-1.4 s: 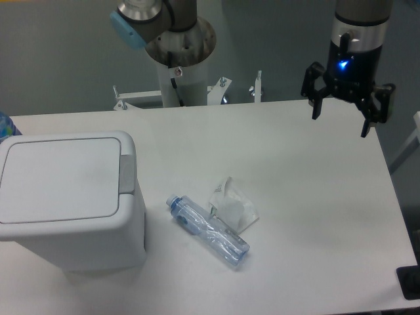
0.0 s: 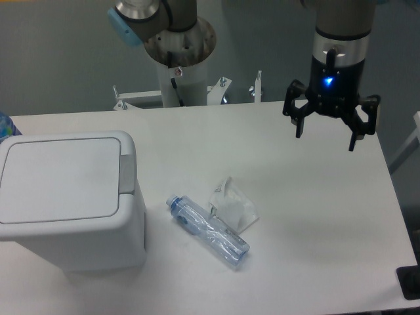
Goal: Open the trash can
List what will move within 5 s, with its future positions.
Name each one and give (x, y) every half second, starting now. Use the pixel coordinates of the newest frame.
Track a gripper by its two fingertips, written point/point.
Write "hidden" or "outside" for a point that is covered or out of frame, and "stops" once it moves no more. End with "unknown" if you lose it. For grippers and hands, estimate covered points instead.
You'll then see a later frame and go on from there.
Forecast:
white trash can lid: (60, 180) (60, 180) (60, 180) (60, 180) (60, 180) (60, 180) (60, 180) (60, 180) (60, 180) (44, 177) (27, 173)
gripper: (351, 148)/(302, 136) (343, 160)/(293, 150) (298, 182)/(247, 179) (234, 184)/(183, 184) (203, 180)/(152, 180) (187, 181)/(136, 179) (185, 182)/(135, 180) stops

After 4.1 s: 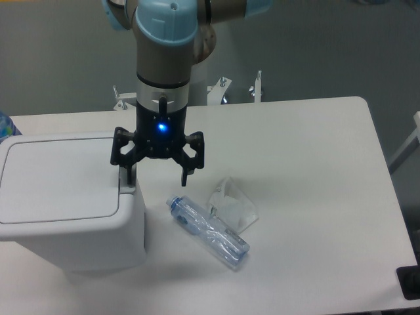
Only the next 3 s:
white trash can lid: (60, 180) (42, 176) (25, 173) (8, 169) stops
gripper: (182, 183)/(132, 181) (182, 183)/(133, 182) (186, 181)/(134, 179) (249, 168)/(194, 171) (304, 141)/(253, 142) (339, 109)/(292, 101) (343, 104)/(298, 94)

